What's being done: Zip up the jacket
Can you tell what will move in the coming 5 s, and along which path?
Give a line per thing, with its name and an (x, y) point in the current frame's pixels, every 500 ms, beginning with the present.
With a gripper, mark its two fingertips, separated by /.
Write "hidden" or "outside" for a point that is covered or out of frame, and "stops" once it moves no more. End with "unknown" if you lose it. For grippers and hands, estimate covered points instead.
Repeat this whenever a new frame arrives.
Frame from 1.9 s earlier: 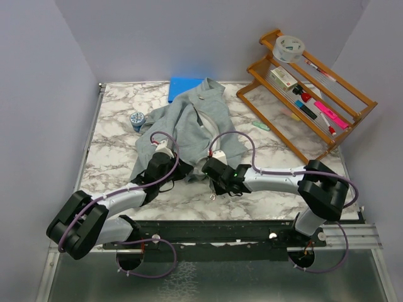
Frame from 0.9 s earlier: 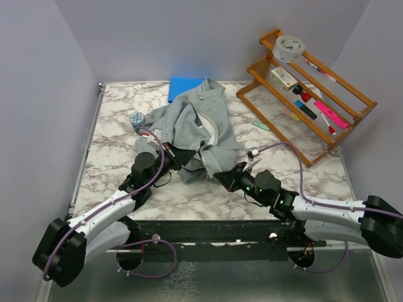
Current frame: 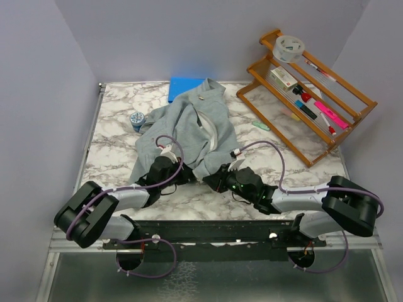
grey zip jacket: (186, 131) (186, 131) (186, 131) (186, 131) (189, 133) (191, 133) (191, 133) (189, 137) (188, 144) stops
robot's left gripper: (198, 172)/(198, 172) (199, 172)/(199, 172) (201, 173)/(201, 173) (201, 172)/(201, 172) (201, 156)/(201, 156) (201, 132)/(201, 132) (200, 129)/(200, 129) (196, 118)/(196, 118) (198, 144)/(198, 144) (197, 175)/(197, 175) (199, 176)/(199, 176)
robot's right gripper: (203, 179)/(204, 178) (198, 178)/(203, 177) (197, 178)/(201, 178) (199, 178)/(199, 178) (215, 160)/(215, 160) (219, 141)/(219, 141) (212, 133)/(212, 133) (210, 128)/(210, 127) (203, 146)/(203, 146) (202, 181)/(202, 181) (196, 183)/(198, 182)

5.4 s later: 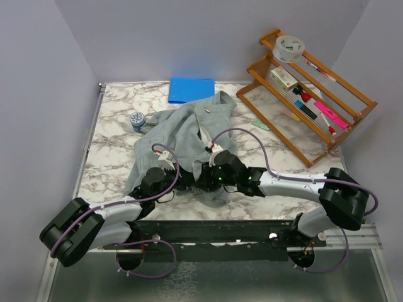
robot's left gripper: (199, 175)/(199, 175) (200, 175)/(200, 175) (200, 175)/(200, 175) (203, 157)/(203, 157) (200, 150)/(200, 150) (198, 139)/(198, 139) (199, 134)/(199, 134) stops
robot's right gripper: (195, 185)/(198, 184) (198, 184)/(200, 183) (199, 184)/(199, 183) (203, 169)/(203, 169) (212, 164)/(212, 164) (209, 153)/(209, 153) (210, 144)/(210, 144) (208, 140)/(208, 140) (205, 139)/(205, 139) stops

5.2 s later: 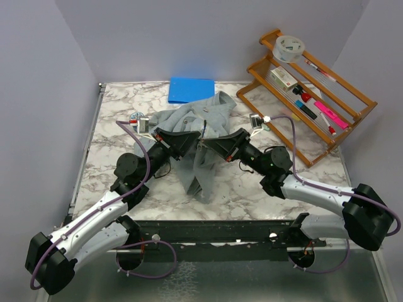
grey zip jacket: (189, 142) (189, 142) (189, 142) (189, 142) (189, 142) (189, 142) (189, 143) (189, 144) (190, 149) stops

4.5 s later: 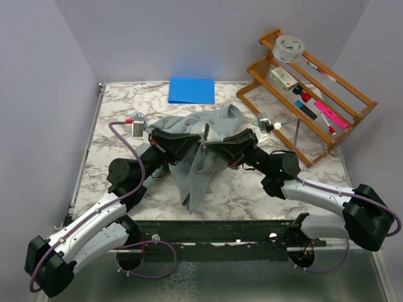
grey zip jacket: (190, 150) (190, 150) (190, 150) (190, 150) (190, 150) (190, 150) (191, 150) (190, 153) (189, 156) stops
robot's left gripper: (199, 134)/(199, 134) (199, 134)/(199, 134) (200, 134)/(200, 134) (200, 133)/(200, 133) (200, 133)/(200, 133) (202, 133)/(202, 133) (203, 135)/(203, 135) (210, 160)/(210, 160) (209, 172)/(209, 172) (210, 176)/(210, 176) (210, 182)/(210, 182)
robot's right gripper: (207, 143)/(207, 143) (206, 142)/(206, 142) (205, 141)/(205, 141) (206, 139)/(206, 139) (206, 137)/(206, 137) (207, 134)/(207, 134) (210, 133)/(210, 133) (215, 156)/(216, 156) (214, 166)/(214, 166) (217, 167)/(222, 166) (227, 163)/(235, 157)

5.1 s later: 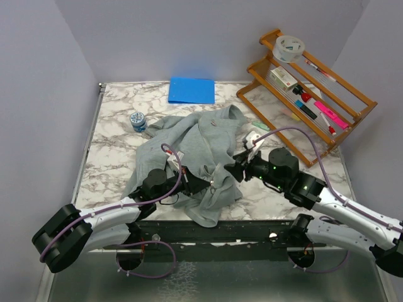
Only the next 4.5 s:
robot's right gripper: (224, 166)/(231, 158) (213, 197)/(216, 181) (210, 199)/(211, 184) (210, 197)/(211, 186) (212, 190)/(212, 186) (211, 198)/(210, 185) (211, 195)/(210, 185) (212, 190)/(212, 187) (212, 188)/(212, 187) (211, 184)/(212, 182)

